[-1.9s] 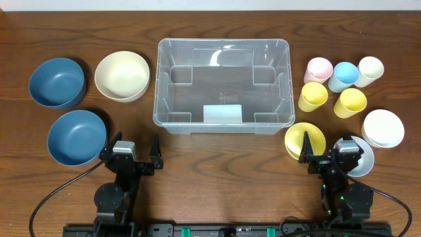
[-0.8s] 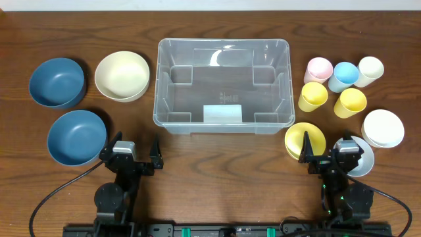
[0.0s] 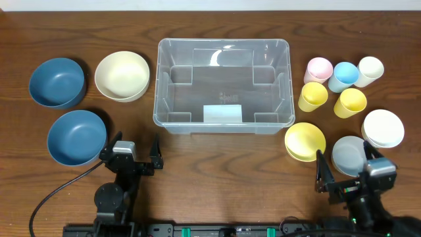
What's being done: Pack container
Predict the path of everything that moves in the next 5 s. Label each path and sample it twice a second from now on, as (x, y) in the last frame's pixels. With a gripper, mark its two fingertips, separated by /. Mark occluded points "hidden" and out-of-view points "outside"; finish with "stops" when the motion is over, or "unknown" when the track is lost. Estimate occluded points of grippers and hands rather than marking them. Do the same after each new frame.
small yellow bowl: (305, 142) (305, 142) (305, 142) (305, 142) (305, 142) (305, 142) (305, 142) (305, 142) (305, 142) (308, 132) (304, 137)
robot's right gripper: (318, 149)/(363, 141) (289, 165)/(321, 147) (290, 158)/(321, 145) (304, 126)/(340, 133) (311, 128)/(343, 138) (307, 131)/(335, 144) (310, 130)/(334, 141) (317, 134)/(327, 139) (319, 137)/(329, 141) (322, 140)/(322, 140) (320, 144)/(320, 144)

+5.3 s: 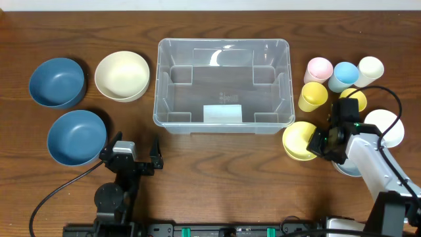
small yellow bowl: (302, 141) (309, 140) (307, 112) (281, 75) (248, 66) (250, 66) (250, 68) (249, 72) stops
robot's right gripper: (317, 151)/(317, 151) (324, 148)/(324, 148) (329, 119)/(329, 119) (289, 58)/(289, 58) (263, 67)/(263, 67) (267, 64)/(267, 64) (263, 71)/(263, 71) (257, 69)/(267, 67) (256, 71)/(268, 70) (268, 60)/(287, 59) (339, 76)/(357, 83)

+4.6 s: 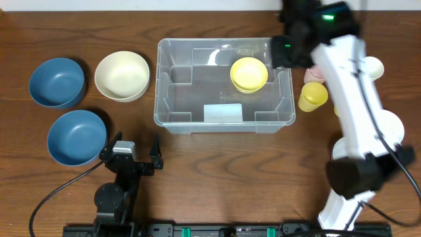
small grey bowl: (353, 156) (353, 156) (353, 156) (353, 156) (353, 156) (346, 154) (343, 142) (346, 123) (319, 75) (272, 60) (254, 67)
robot's right gripper: (281, 61)/(301, 61) (346, 85)/(364, 93) (360, 141)/(375, 154) (349, 156)/(359, 169) (349, 160)/(357, 175) (350, 172)/(351, 173) (349, 169)/(349, 169) (357, 143)/(357, 143) (345, 74)/(345, 74) (287, 53)/(287, 53) (266, 65)/(266, 65)

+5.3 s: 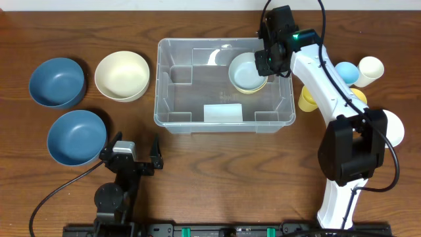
small white bowl: (383, 128) (383, 128) (383, 128) (383, 128) (383, 128) (383, 128) (383, 128) (377, 124) (376, 124) (331, 88) (282, 50)
robot's right gripper: (263, 67)/(269, 65) (266, 70)/(275, 69) (323, 50)/(335, 52) (397, 85)/(408, 92) (408, 120)/(417, 129) (405, 138)/(413, 147) (400, 134)/(407, 142) (391, 135)/(393, 137) (392, 137)/(392, 137) outside (332, 25)/(332, 25)

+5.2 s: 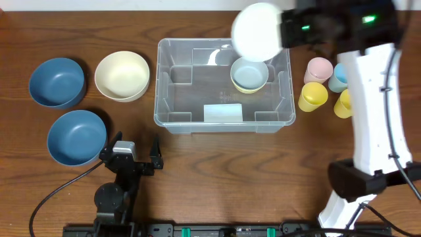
small white bowl: (259, 32) (243, 47) (247, 58) (249, 64) (250, 70) stops
yellow cup: (351, 103) (351, 103) (351, 103) (351, 103) (351, 103) (351, 103) (351, 103) (351, 103) (349, 104) (348, 106) (359, 93)
robot's right gripper: (281, 28)/(281, 28) (263, 44)/(263, 44) (265, 57)/(265, 57) (269, 62)/(269, 62) (261, 66)/(270, 66) (267, 55)/(282, 55) (363, 58)/(382, 68) (375, 99)/(391, 111) (355, 105)/(368, 113) (357, 113)/(357, 113) (375, 102)/(375, 102)

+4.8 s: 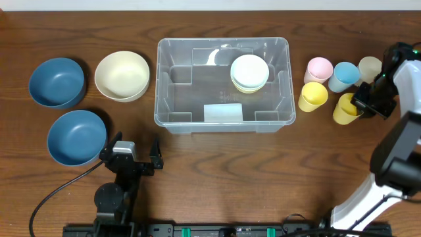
yellow cup: (349, 109) (352, 79) (275, 88) (246, 100) stops
robot's right gripper: (360, 115)/(360, 115) (369, 78)/(369, 78) (282, 90)/(282, 90) (254, 102)/(254, 102) (255, 104)/(259, 103) (254, 92)/(263, 91) (323, 57)/(341, 61) (366, 72)/(380, 80) (354, 80)/(364, 88) (347, 83)/(356, 90) (348, 91)/(349, 91)

